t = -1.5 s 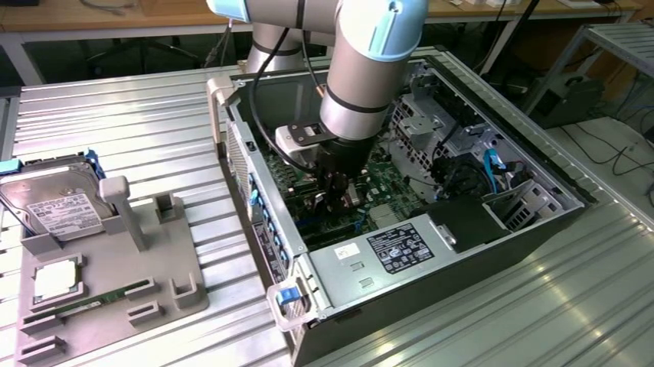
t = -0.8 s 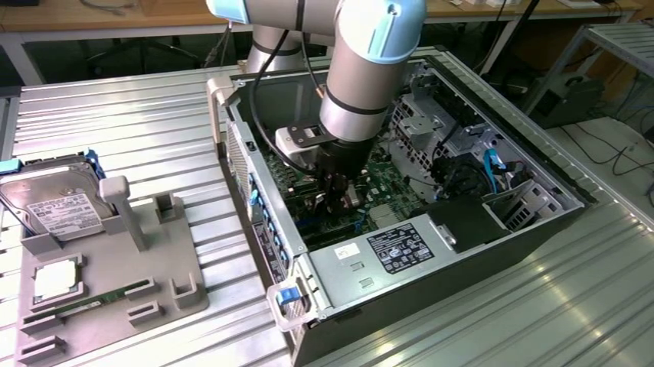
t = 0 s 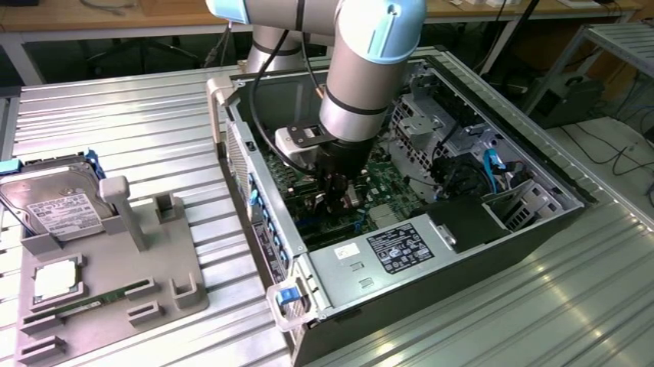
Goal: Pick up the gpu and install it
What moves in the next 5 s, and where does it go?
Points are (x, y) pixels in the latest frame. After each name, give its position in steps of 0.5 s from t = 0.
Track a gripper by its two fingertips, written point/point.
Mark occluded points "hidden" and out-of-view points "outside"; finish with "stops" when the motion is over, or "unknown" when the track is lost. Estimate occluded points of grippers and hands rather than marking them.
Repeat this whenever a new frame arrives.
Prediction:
gripper: (320, 206)/(325, 215) (320, 204)/(326, 216) (321, 199)/(328, 211) (322, 192)/(329, 205) (324, 187)/(331, 200) (325, 183)/(332, 196) (325, 182)/(332, 195) (326, 184)/(331, 193) (328, 188)/(329, 189) (327, 189)/(327, 189) (321, 191)/(322, 191)

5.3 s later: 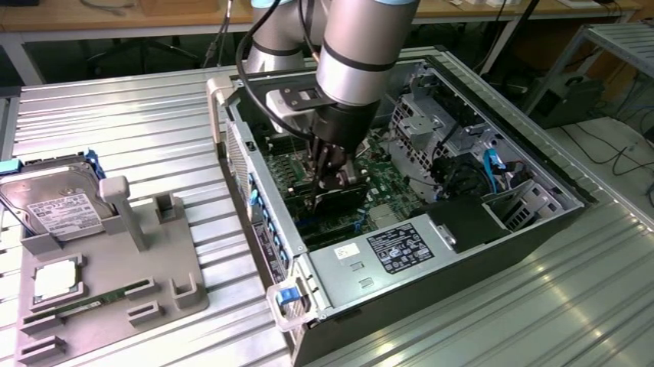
gripper: (319, 191)/(319, 191) (313, 192)/(313, 193) (305, 194)/(305, 195) (300, 195)/(300, 195) stops

